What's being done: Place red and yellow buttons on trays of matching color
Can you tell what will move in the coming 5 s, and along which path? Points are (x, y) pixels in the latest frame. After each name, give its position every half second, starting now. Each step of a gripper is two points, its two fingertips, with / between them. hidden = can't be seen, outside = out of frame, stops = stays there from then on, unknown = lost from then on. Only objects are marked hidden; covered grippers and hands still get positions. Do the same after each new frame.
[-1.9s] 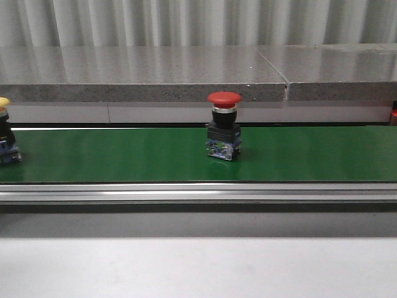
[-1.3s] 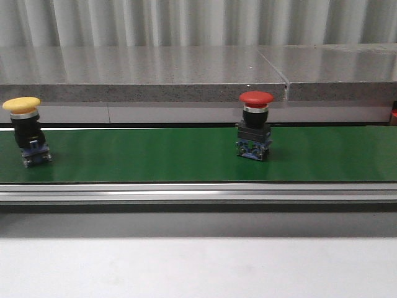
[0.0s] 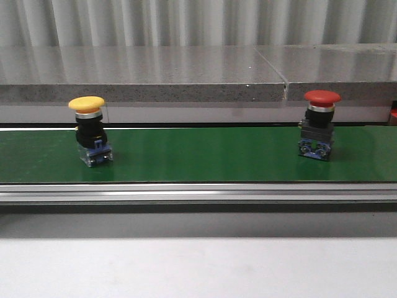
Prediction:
red mushroom push button: (319, 125) (346, 115) (373, 105) hidden hidden hidden hidden hidden hidden hidden hidden
yellow mushroom push button: (91, 131) (116, 131) (141, 130) (165, 130) (188, 130) (212, 130) (235, 130) (258, 129) (282, 129) (308, 129) (334, 129)

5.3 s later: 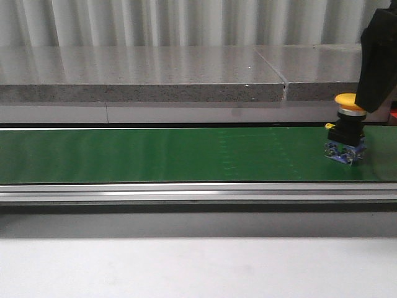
yellow mushroom push button: (349, 129) (375, 129) (388, 121) hidden hidden hidden hidden hidden hidden hidden hidden
black robot gripper: (367, 112)/(396, 102) (354, 130)/(390, 127) (368, 120)/(396, 122) outside outside outside outside outside outside outside outside

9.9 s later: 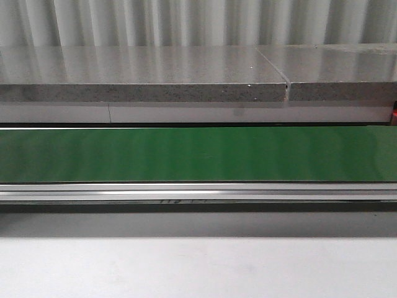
red mushroom push button: hidden hidden hidden hidden hidden hidden hidden (17, 129) (39, 129) (65, 128) (91, 128)

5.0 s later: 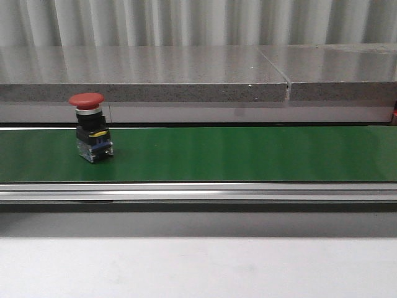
red mushroom push button: (91, 128) (115, 128) (138, 127) (161, 127) (185, 127) (210, 127) (235, 127) (260, 127) (283, 127) (307, 126) (331, 126)
yellow mushroom push button: hidden hidden hidden hidden hidden hidden hidden (10, 133) (31, 132) (54, 132) (77, 132)

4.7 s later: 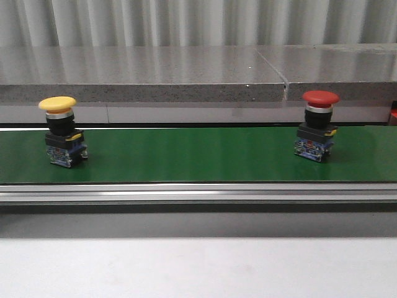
red mushroom push button: (317, 126) (341, 126) (366, 98) (386, 76) hidden hidden hidden hidden hidden hidden hidden
yellow mushroom push button: (63, 132) (87, 132) (113, 131) (140, 131) (164, 131) (189, 131) (215, 130) (241, 130) (265, 130) (290, 129) (315, 129)
black robot gripper: outside (393, 91)/(396, 93) (381, 83)/(396, 86) (370, 77)/(396, 81) outside outside outside outside outside outside outside

